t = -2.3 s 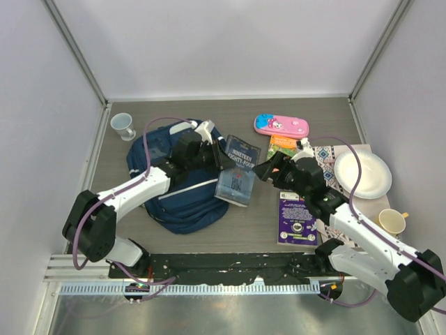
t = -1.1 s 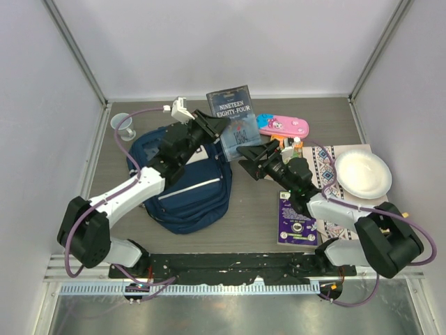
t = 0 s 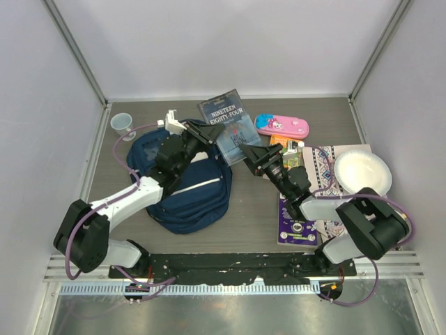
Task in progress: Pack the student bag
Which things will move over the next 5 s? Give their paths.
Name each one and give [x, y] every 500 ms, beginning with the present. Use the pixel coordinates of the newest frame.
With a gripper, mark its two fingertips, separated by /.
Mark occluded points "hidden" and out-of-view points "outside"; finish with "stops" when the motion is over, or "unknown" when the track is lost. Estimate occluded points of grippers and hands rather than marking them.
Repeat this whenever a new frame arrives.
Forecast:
blue Nineteen Eighty-Four book: [230, 128] [230, 127] [231, 131] [232, 136] [230, 135] [229, 135] [231, 135] [253, 144] [268, 153] [268, 158] [267, 158]
robot's left gripper: [222, 127]/[223, 125] [221, 128]/[223, 126] [221, 139]/[229, 132] [226, 139]/[229, 135] [227, 137]/[228, 135] [226, 135]/[227, 134] [229, 135]/[230, 134] [214, 153]/[227, 148] [190, 177]/[211, 184] [187, 185]/[206, 196] [191, 191]/[206, 203]
robot's right gripper: [241, 145]/[241, 153] [244, 147]/[245, 150] [243, 147]/[245, 149] [246, 150]/[246, 151] [248, 148]/[252, 155] [245, 153]/[247, 162] [241, 146]/[240, 148] [257, 152]/[258, 155] [273, 164]/[276, 166] stops

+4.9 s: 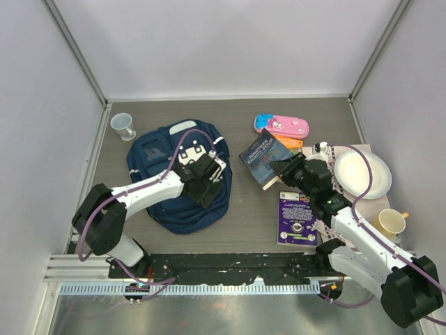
blue Nineteen Eighty-Four book: [268, 158] [268, 159] [272, 160] [267, 163] [254, 171] [243, 177] [229, 178] hidden hidden hidden hidden
navy backpack: [181, 175] [182, 175] [188, 172] [195, 168] [195, 167] [197, 167] [202, 168] [206, 170] stops
robot's left gripper: [191, 191]/[206, 203] [202, 195]/[202, 195] [214, 166]/[214, 166] [200, 150]/[201, 150] [207, 150]/[207, 150] [211, 149]/[211, 149] [217, 152]/[218, 152] [220, 152]/[220, 152] [218, 148]/[218, 148] [213, 148]/[214, 148] [213, 148]/[213, 148]
robot's right gripper: [271, 163]/[274, 166] [271, 164]/[273, 166] [275, 163]/[279, 166] [272, 169]/[275, 171] [261, 173]/[262, 175] [252, 178]/[254, 181] [230, 171]/[232, 173] [212, 167]/[214, 169] [208, 163]/[212, 166] [207, 171]/[217, 177] [212, 176]/[215, 178]

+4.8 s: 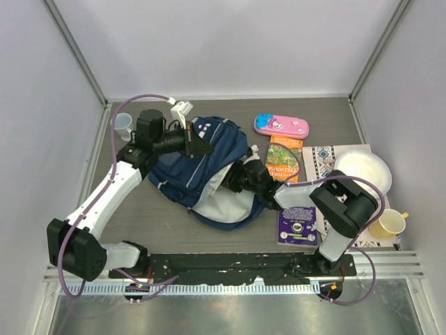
navy backpack: [206, 172] [205, 171] [202, 174] [198, 177] [189, 176] [185, 175] stops
purple book: [298, 219] [298, 219] [298, 219] [298, 219] [298, 219] [298, 219] [298, 219] [285, 217] [279, 216] [272, 215] [267, 213]
robot's left gripper: [213, 148]/[213, 148] [213, 149]/[213, 149] [204, 158]/[204, 158] [200, 163]/[200, 163] [191, 170]/[191, 170] [191, 160]/[209, 165] [232, 178]/[248, 185] [242, 186]/[258, 192] [246, 202]/[263, 204] [257, 202]/[273, 203] [257, 197]/[273, 198]
robot's right gripper: [214, 179]/[216, 180] [208, 172]/[210, 174] [213, 172]/[226, 177] [231, 186]/[248, 187] [260, 171]/[283, 175] [298, 181]/[318, 197] [304, 199]/[324, 216] [292, 204]/[306, 216] [283, 202]/[297, 213] [281, 208]/[291, 214] [280, 212]/[285, 215]

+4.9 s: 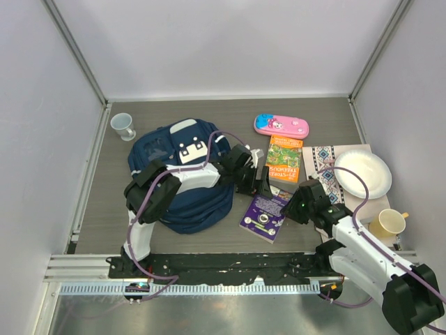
purple book: [267, 213] [266, 212] [264, 211] [264, 210] [262, 208] [266, 207] [273, 206] [267, 190] [248, 177] [242, 174] [224, 166]
robot's left gripper: [257, 197]/[273, 198] [257, 196]/[272, 198] [256, 195]/[272, 196] [256, 193]/[271, 195] [256, 191]/[270, 193] [258, 191]/[271, 193] [259, 196]/[274, 198] [246, 164]/[262, 167] [238, 162]/[248, 163] [241, 158]/[243, 158] [220, 152]/[223, 152]
robot's right gripper: [281, 212]/[285, 215] [278, 210]/[284, 214] [277, 211]/[282, 214] [275, 208]/[281, 212] [274, 208]/[279, 212] [271, 199]/[275, 202] [277, 198]/[280, 200] [277, 184]/[280, 186] [252, 167]/[253, 167] [248, 168]/[249, 168] [259, 157]/[272, 161]

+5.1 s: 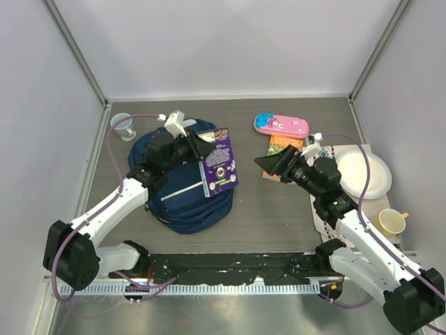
purple book: [217, 162] [224, 141] [225, 142] [227, 141] [239, 145] [266, 147] [272, 152] [271, 153] [271, 153] [275, 157] [277, 158]
robot's left gripper: [212, 146]/[215, 146] [214, 127]/[216, 126] [216, 127]/[217, 126] [217, 129]/[218, 127] [217, 152]/[226, 144] [198, 174]/[220, 180] [193, 180]/[214, 193] [195, 186]/[212, 198] [201, 190]/[206, 194] [207, 187]/[207, 187] [208, 169]/[208, 169]
robot's right gripper: [255, 160]/[266, 165] [234, 169]/[240, 177] [231, 160]/[234, 168] [233, 158]/[234, 161] [240, 163]/[242, 164] [271, 160]/[274, 162] [270, 167]/[274, 169] [270, 167]/[274, 169] [269, 167]/[273, 169] [273, 169]/[277, 172] [277, 171]/[280, 173]

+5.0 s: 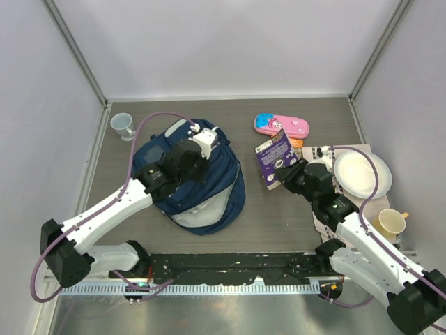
purple book: [277, 158] [261, 174] [243, 180] [221, 180] hidden [204, 179] [205, 180] hidden hidden hidden hidden
robot's left gripper: [208, 168]/[208, 168] [201, 155]/[202, 155] [202, 154]/[202, 154] [203, 154]/[203, 154] [205, 154]/[205, 154] [204, 155]/[205, 155] [205, 155]/[205, 155] [205, 156]/[205, 156] [205, 156]/[205, 156] [206, 157]/[206, 157] [209, 165]/[209, 165]
robot's right gripper: [275, 171]/[279, 174] [265, 186]/[267, 188] [250, 189]/[252, 192] [224, 188]/[226, 190] [205, 178]/[207, 181] [207, 182]/[217, 189] [216, 193]/[219, 194] [202, 178]/[205, 180] [200, 174]/[208, 181] [216, 181]/[228, 186] [246, 180]/[262, 184]

